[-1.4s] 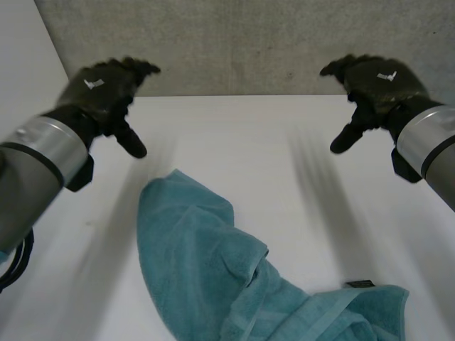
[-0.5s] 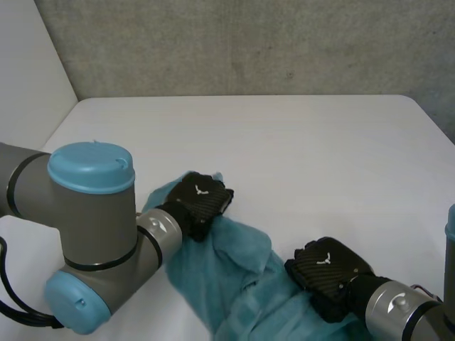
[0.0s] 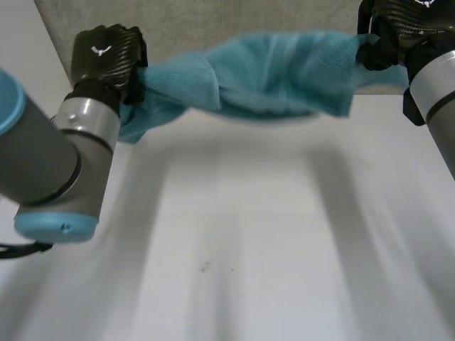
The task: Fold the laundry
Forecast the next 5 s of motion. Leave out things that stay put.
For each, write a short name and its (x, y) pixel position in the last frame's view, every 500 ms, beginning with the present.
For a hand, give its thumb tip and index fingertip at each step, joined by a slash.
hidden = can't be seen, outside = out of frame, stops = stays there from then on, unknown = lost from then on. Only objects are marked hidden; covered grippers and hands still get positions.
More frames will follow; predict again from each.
teal towel: (259, 80) (254, 123) (248, 167) (239, 193) (225, 170) (225, 221) (198, 206) (223, 100) (225, 120) (229, 175) (235, 171)
left robot hand: (139, 87)/(144, 72) (160, 134)/(166, 120) (180, 182)/(188, 167) (182, 196)/(191, 181) (131, 122)/(139, 105) (156, 187)/(166, 174) (133, 141)/(143, 128) (98, 35)/(106, 25) (118, 123)/(122, 111) (125, 194)/(129, 182) (115, 178)/(120, 166)
right robot hand: (360, 55)/(363, 39) (348, 105)/(348, 90) (336, 155)/(333, 141) (335, 180)/(331, 166) (370, 131)/(365, 112) (355, 185)/(349, 144) (345, 218)/(331, 176) outside (333, 153)/(324, 136) (336, 218)/(331, 190) (352, 216)/(357, 187)

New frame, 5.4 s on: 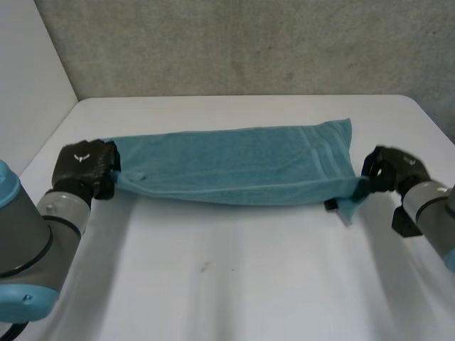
teal towel: (235, 167) (226, 182) (223, 188) stops
left robot hand: (113, 184)/(117, 172) (121, 201)/(145, 163) (122, 221)/(159, 182) (124, 224)/(159, 192) (118, 211)/(143, 188) (119, 216)/(148, 189) (122, 222)/(157, 191) (119, 217)/(150, 191) (112, 218)/(142, 195) (105, 220)/(133, 200) (85, 207)/(106, 190)
right robot hand: (368, 187)/(364, 177) (361, 190)/(359, 178) (359, 197)/(356, 184) (359, 198)/(356, 185) (362, 195)/(360, 183) (362, 195)/(359, 183) (360, 196)/(358, 183) (360, 196)/(358, 183) (360, 197)/(358, 184) (360, 198)/(358, 185) (364, 214)/(362, 192)

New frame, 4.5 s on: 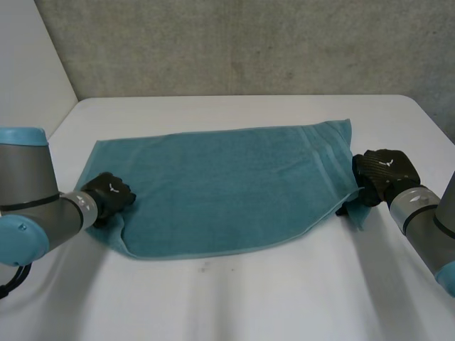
teal towel: (221, 189) (223, 187) (225, 185) (227, 183) (234, 183) (240, 184) (246, 193) (248, 193) (247, 190) (247, 190) (287, 195)
left robot hand: (105, 220)/(133, 200) (85, 207)/(106, 190) (65, 194)/(79, 181) (45, 182)/(53, 171) (39, 188)/(48, 177) (33, 195)/(43, 183) (67, 181)/(77, 168) (97, 170)/(110, 135) (103, 180)/(120, 123) (103, 193)/(118, 129) (105, 196)/(118, 132)
right robot hand: (360, 198)/(358, 185) (364, 214)/(362, 192) (368, 231)/(367, 200) (373, 248)/(372, 207) (406, 234)/(401, 205) (440, 221)/(431, 202) (410, 193)/(397, 175) (384, 175)/(369, 143) (404, 193)/(392, 150) (421, 214)/(412, 182) outside

